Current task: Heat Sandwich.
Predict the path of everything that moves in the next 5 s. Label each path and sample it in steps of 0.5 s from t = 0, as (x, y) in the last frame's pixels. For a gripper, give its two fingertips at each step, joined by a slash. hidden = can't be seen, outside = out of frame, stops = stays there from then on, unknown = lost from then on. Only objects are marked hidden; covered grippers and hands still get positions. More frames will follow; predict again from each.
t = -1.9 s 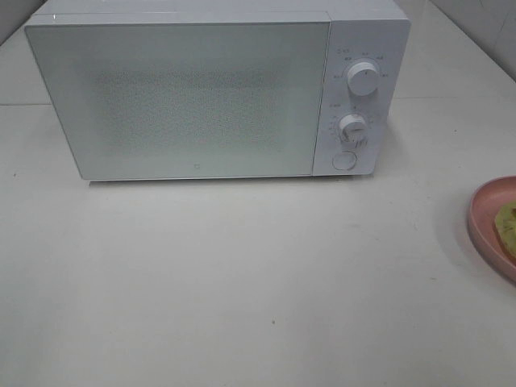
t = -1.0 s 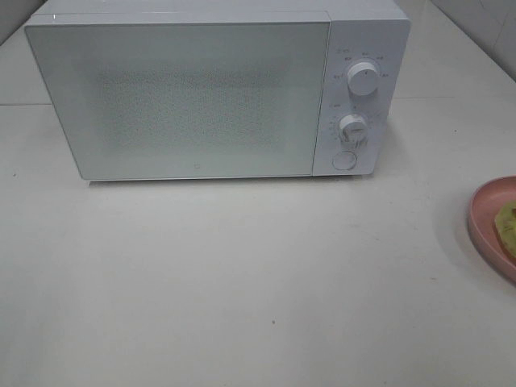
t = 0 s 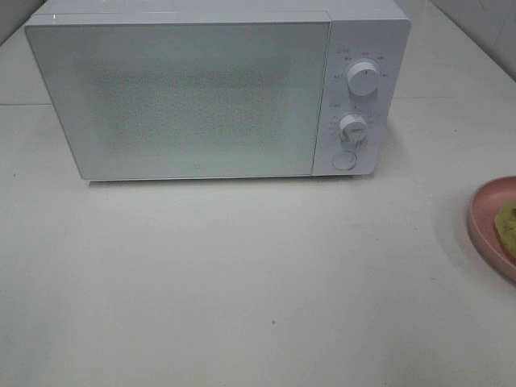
black robot gripper: outside outside outside (473, 95)/(469, 60) (466, 124)/(468, 79) (410, 175)/(418, 131) (368, 223)/(381, 185) (365, 224)/(377, 189) (385, 191)/(393, 209) (403, 166)/(401, 222) (401, 191)/(401, 197)

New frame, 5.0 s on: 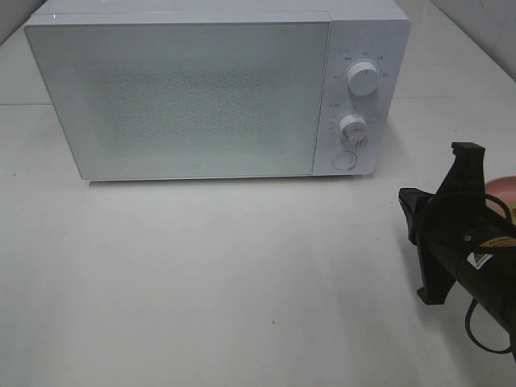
white microwave door: (189, 101) (189, 101) (189, 101) (189, 101) (189, 101) (189, 101) (189, 101) (189, 101) (174, 131) (135, 169) (104, 187)
black robot gripper: (401, 191)/(401, 197) (397, 195)/(397, 201) (361, 196)/(361, 202) (354, 179)/(354, 185) (346, 162)/(346, 168) (343, 159)/(343, 164) (339, 158)/(339, 164) stops

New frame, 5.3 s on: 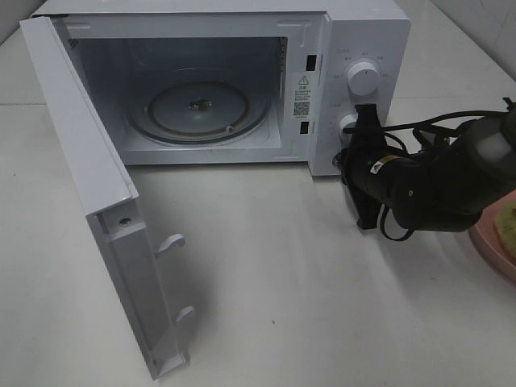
black robot gripper: (337, 158)/(337, 164) (343, 152)/(343, 158) (352, 168)/(352, 173) (364, 202)/(364, 208) (382, 261)/(387, 264) (385, 250)/(413, 240) (437, 244)/(471, 228) (449, 244)/(480, 227) (446, 260)/(476, 240) (448, 260)/(487, 240) (459, 258)/(492, 241)

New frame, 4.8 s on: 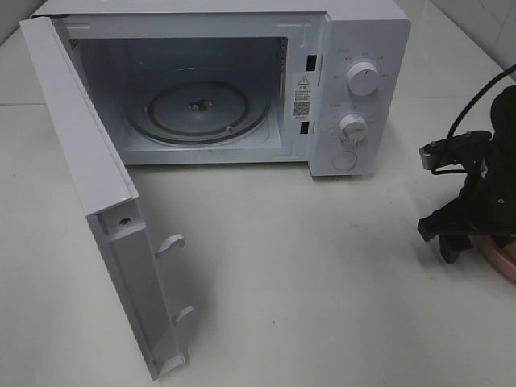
pink plate: (514, 232) (514, 229) (514, 227) (514, 223) (514, 216) (514, 217) (514, 219) (514, 217) (502, 221) (471, 218) (435, 206)
sandwich: (514, 226) (514, 222) (514, 220) (514, 216) (514, 208) (514, 208) (514, 210) (514, 207) (510, 210) (483, 205) (450, 191)
black robot gripper: (449, 260)/(493, 240) (473, 254)/(491, 243) (482, 251)/(489, 244) (486, 249)/(493, 242) (491, 246)/(498, 238) (481, 253)/(488, 246) (468, 260)/(476, 253) (460, 256)/(467, 249) (454, 267)/(460, 259) (442, 274)/(446, 265) (422, 269)/(426, 260)

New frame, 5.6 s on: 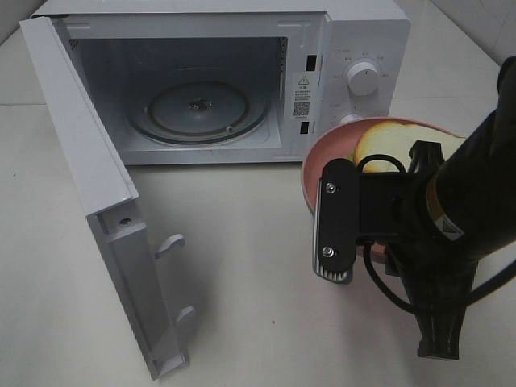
pink plate: (393, 190) (356, 194) (319, 198) (303, 185) (306, 185) (287, 173) (267, 168) (241, 158) (216, 146) (204, 135) (202, 123)
sandwich: (411, 174) (371, 177) (331, 179) (310, 168) (312, 167) (296, 157) (276, 154) (251, 144) (227, 134) (216, 124) (214, 114)
black robot gripper: (399, 264)/(401, 254) (387, 257)/(388, 247) (376, 249)/(375, 239) (371, 229)/(368, 220) (376, 227)/(373, 219) (352, 215)/(349, 206) (323, 207)/(320, 199) (291, 194)/(289, 186) (261, 180)/(259, 172) (242, 167)/(240, 159) (230, 156)/(229, 148)

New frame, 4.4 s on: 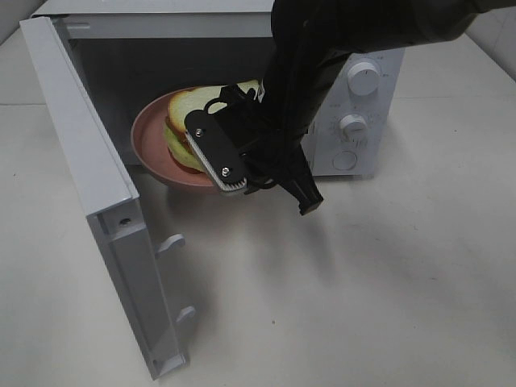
pink plate: (204, 138) (202, 126) (200, 114) (202, 107) stops
sandwich: (217, 127) (215, 116) (212, 105) (213, 100) (217, 97) (216, 95) stops
black robot gripper: (244, 169)/(243, 161) (232, 158)/(231, 150) (220, 147)/(220, 139) (218, 141)/(218, 133) (219, 137)/(219, 130) (217, 136)/(217, 128) (214, 146)/(216, 115) (216, 148)/(219, 111) (222, 151)/(225, 111) (237, 162)/(240, 114) (259, 173)/(263, 118)

